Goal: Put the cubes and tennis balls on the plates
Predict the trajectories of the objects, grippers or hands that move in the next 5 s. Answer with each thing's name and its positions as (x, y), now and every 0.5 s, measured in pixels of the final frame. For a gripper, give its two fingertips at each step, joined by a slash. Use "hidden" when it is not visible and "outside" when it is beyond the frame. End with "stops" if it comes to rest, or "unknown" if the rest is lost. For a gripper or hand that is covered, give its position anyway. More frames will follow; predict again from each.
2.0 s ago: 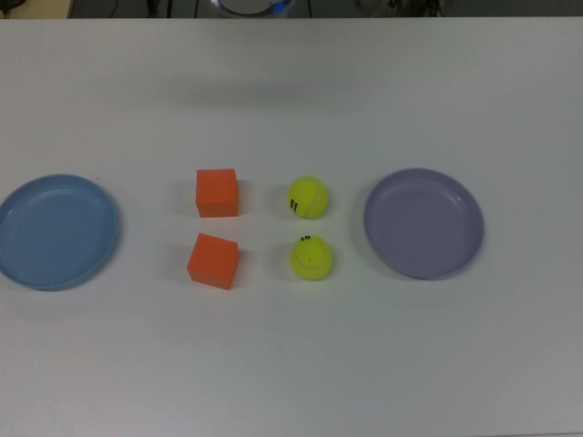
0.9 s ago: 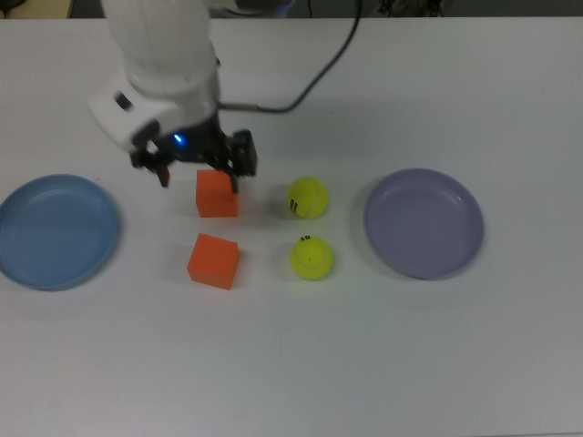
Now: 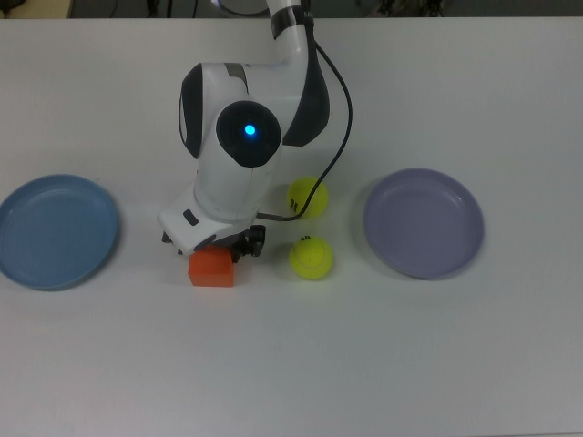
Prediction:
orange cube: (211, 262) (181, 263) (65, 239) stops
orange cube: (217, 193) (217, 193) (217, 193) (217, 193) (217, 193) (216, 193) (169, 189) (95, 183) (72, 188) stops
gripper: (177, 247)/(229, 256) (156, 248)/(195, 257) (50, 219)/(86, 234) (40, 192)/(96, 215) (151, 142)/(209, 152) (186, 178)/(236, 184) (170, 191)/(206, 197) (71, 165)/(109, 176) (49, 166)/(105, 183) (103, 191)/(166, 198) (248, 232)/(305, 232)

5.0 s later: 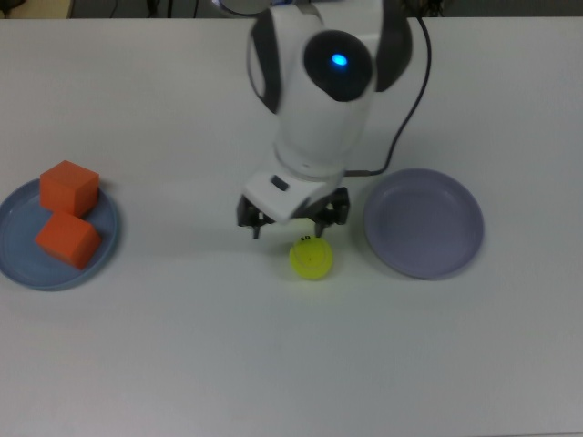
yellow tennis ball: (312, 258) (308, 259) (327, 259) (406, 229) (421, 215) (445, 191) stops
yellow tennis ball: (308, 198) (308, 198) (308, 198) (308, 198) (308, 198) (308, 198) (309, 200) (325, 209) (365, 206) (386, 207) (386, 207)
gripper: (253, 234)/(310, 233) (273, 254)/(324, 253) (304, 255)/(341, 254) (380, 227)/(418, 223) (371, 222)/(426, 219) (295, 166)/(346, 166) (270, 185)/(316, 184) (289, 213)/(324, 211) (347, 206)/(381, 201) (362, 206)/(409, 201) (252, 152)/(322, 160)

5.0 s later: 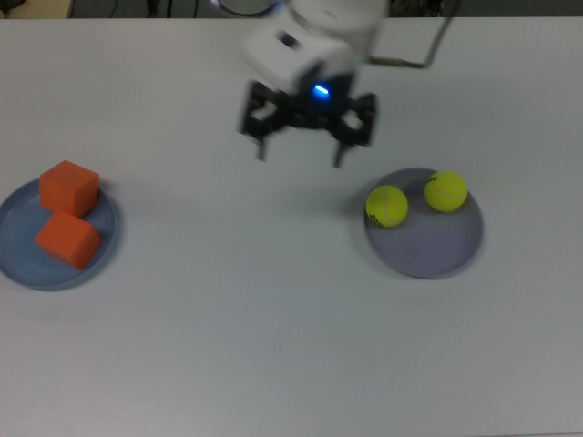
gripper: (252, 152)/(322, 160) (37, 20)/(104, 54) outside outside outside outside outside outside outside/(180, 13) outside/(187, 12) outside/(192, 12)

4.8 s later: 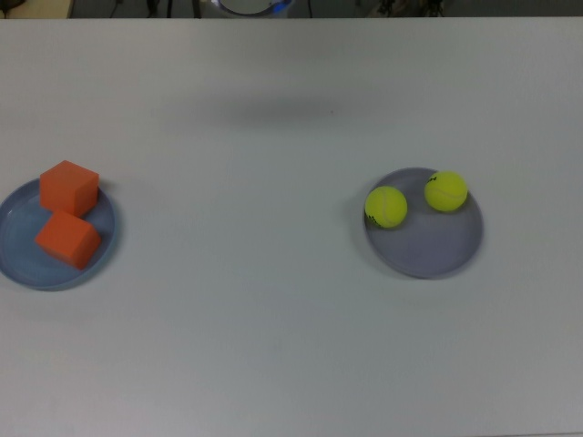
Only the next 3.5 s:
gripper: outside/(192, 12) outside/(192, 12) outside/(194, 12) outside/(204, 6) outside/(203, 2) stops

